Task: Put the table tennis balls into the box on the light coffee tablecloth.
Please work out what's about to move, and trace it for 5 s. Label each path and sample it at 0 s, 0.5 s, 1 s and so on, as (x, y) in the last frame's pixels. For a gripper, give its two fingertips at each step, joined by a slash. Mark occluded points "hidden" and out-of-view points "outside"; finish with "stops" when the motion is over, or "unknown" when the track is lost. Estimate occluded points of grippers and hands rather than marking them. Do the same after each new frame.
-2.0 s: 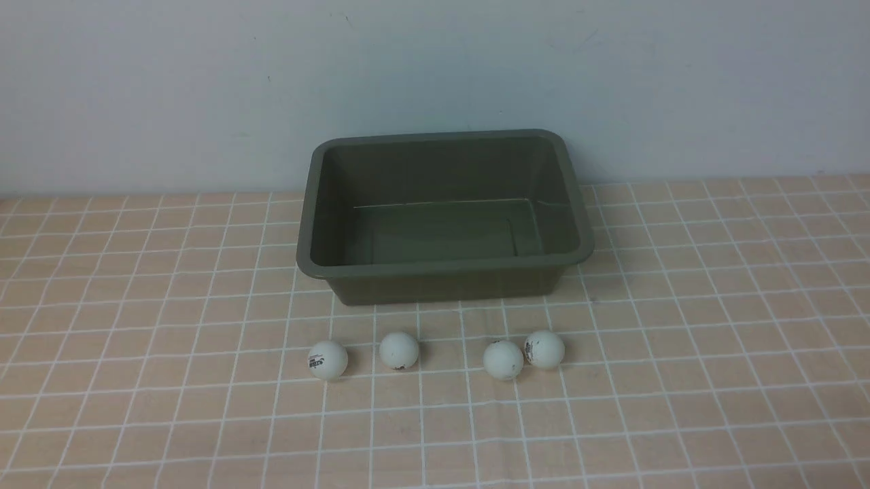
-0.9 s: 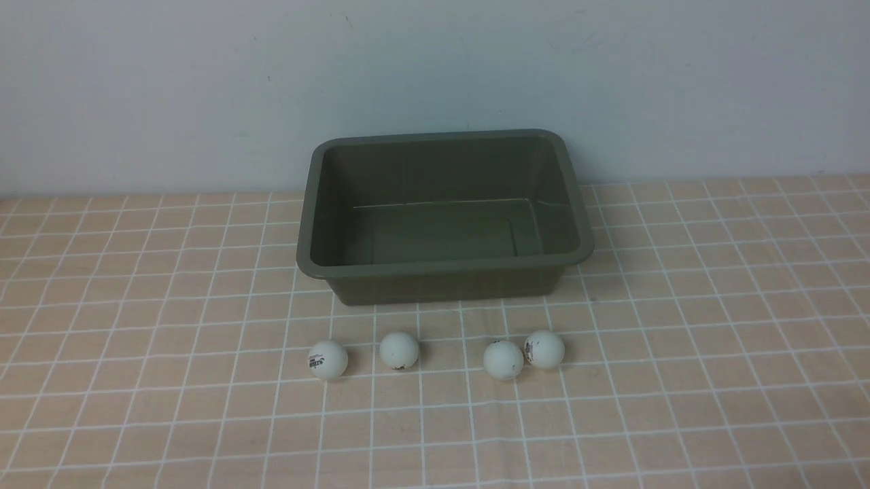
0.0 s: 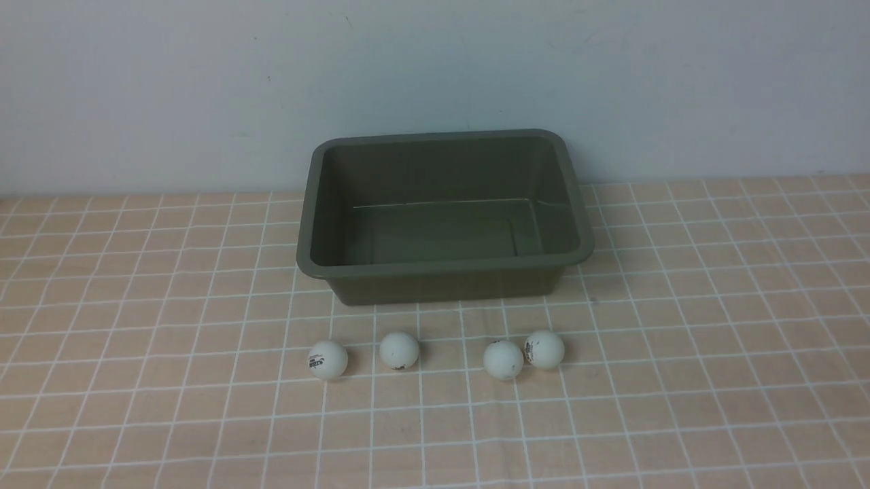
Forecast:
white table tennis ball: (328, 360) (328, 360) (328, 360) (328, 360) (328, 360) (328, 360) (328, 360) (328, 360) (328, 360) (328, 360) (347, 339)
robot's left gripper: outside outside outside outside (5, 435)/(5, 435) (28, 396)/(28, 396) (191, 333)/(203, 337) (271, 298)/(297, 308) (296, 311)/(323, 325) (307, 330)/(341, 348) (316, 351)/(343, 365)

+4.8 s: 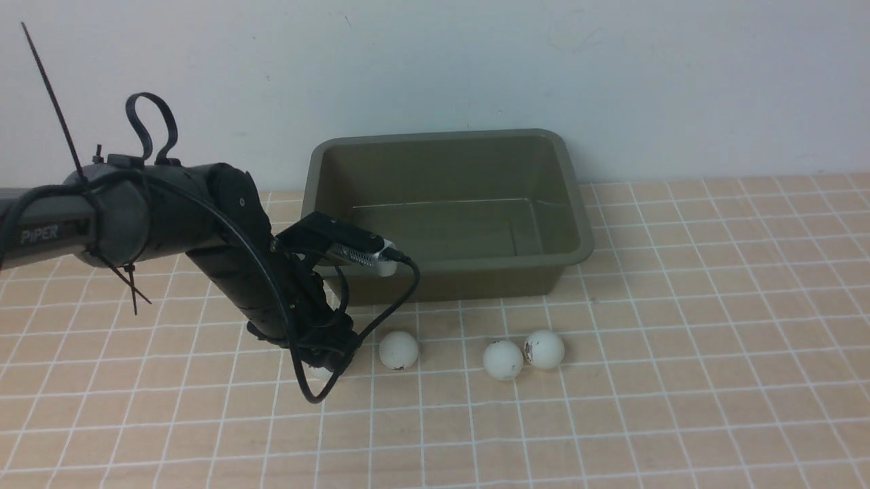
white table tennis ball: (328, 360) (375, 308) (382, 243) (381, 228) (402, 218) hidden hidden hidden (492, 202) (475, 204) (461, 205)
white table tennis ball: (398, 350) (398, 350) (398, 350) (398, 350) (398, 350) (398, 350) (398, 350) (398, 350) (398, 350) (390, 299) (375, 230)
robot's left gripper: (313, 348)/(345, 366) (327, 346)/(355, 357) (393, 179)/(417, 195) (355, 168)/(386, 185) (366, 106)/(387, 105) (348, 279)/(364, 282) (360, 330)/(384, 347) (381, 329)/(417, 355) (390, 340)/(416, 360) (435, 168)/(465, 187) (374, 173)/(415, 197)

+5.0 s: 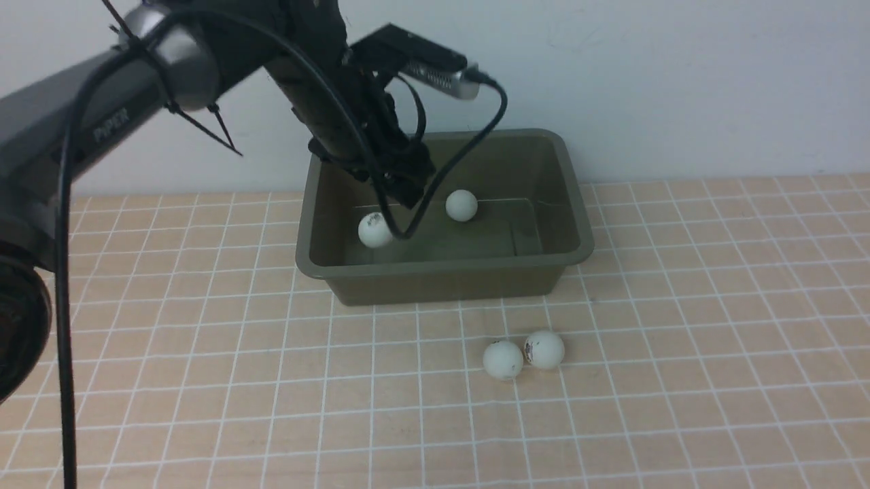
white table tennis ball: (461, 205) (473, 204) (483, 204) hidden (471, 205) (472, 205) (476, 204) (476, 204) hidden hidden hidden
white table tennis ball: (375, 230) hidden hidden hidden (357, 204) (357, 204) (357, 204) (357, 204) hidden hidden hidden
white table tennis ball: (503, 360) (503, 360) (503, 360) hidden hidden hidden (469, 230) (375, 227) hidden hidden (363, 266)
robot's left gripper: (374, 173)/(415, 197) (507, 171)/(518, 172) (429, 399)/(429, 400) (484, 339)/(515, 363) (491, 350)/(521, 382) (508, 334)/(533, 364) (450, 187)/(475, 215) (424, 204)/(460, 222) (504, 355)/(522, 377) (520, 366)/(540, 394) (506, 368)/(516, 384)

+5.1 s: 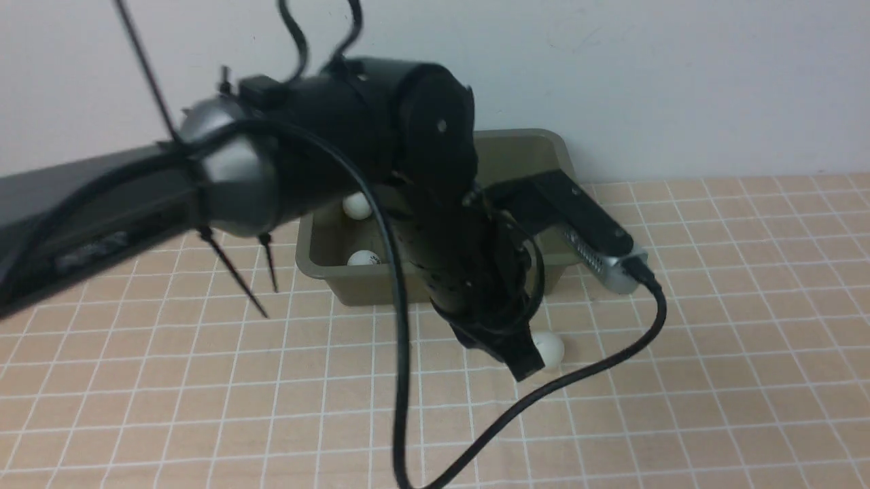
white table tennis ball: (544, 349) (544, 349) (544, 349) (544, 349) (544, 349) hidden hidden hidden hidden (500, 240) (492, 219)
robot's left gripper: (507, 349)/(513, 359) (320, 214)/(320, 214) (428, 271)/(428, 271) (417, 240)/(417, 240) (346, 195)/(346, 195) (331, 210)/(331, 210) (328, 210)/(328, 210) (304, 214)/(304, 214) (304, 213)/(304, 213) (304, 213)/(304, 213) (316, 196)/(316, 196)
robot's right gripper: outside outside (805, 405)/(805, 405) (703, 344)/(703, 344) (582, 326)/(584, 325) (530, 331)/(567, 312) (514, 353)/(550, 332) (531, 324)/(558, 305) (482, 206)/(508, 188) (502, 149)/(541, 128) outside

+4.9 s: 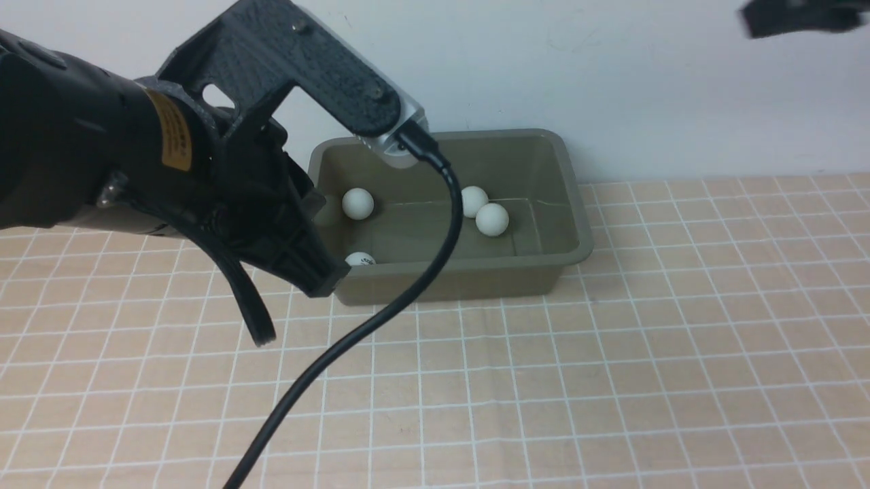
white table tennis ball: (492, 219) (490, 223) (487, 234) (478, 242) (464, 242) (447, 243) (431, 249) (423, 255) (421, 259) (426, 256) (428, 255)
robot's left gripper: (309, 206)/(309, 206) (324, 184)/(324, 184) (330, 181)/(330, 181) (337, 186)/(337, 186) (348, 179)/(348, 179) (362, 180)/(362, 180) (258, 136)/(258, 136) outside outside outside outside
robot's right gripper: (752, 23)/(774, 15) outside outside outside outside outside outside outside outside outside outside

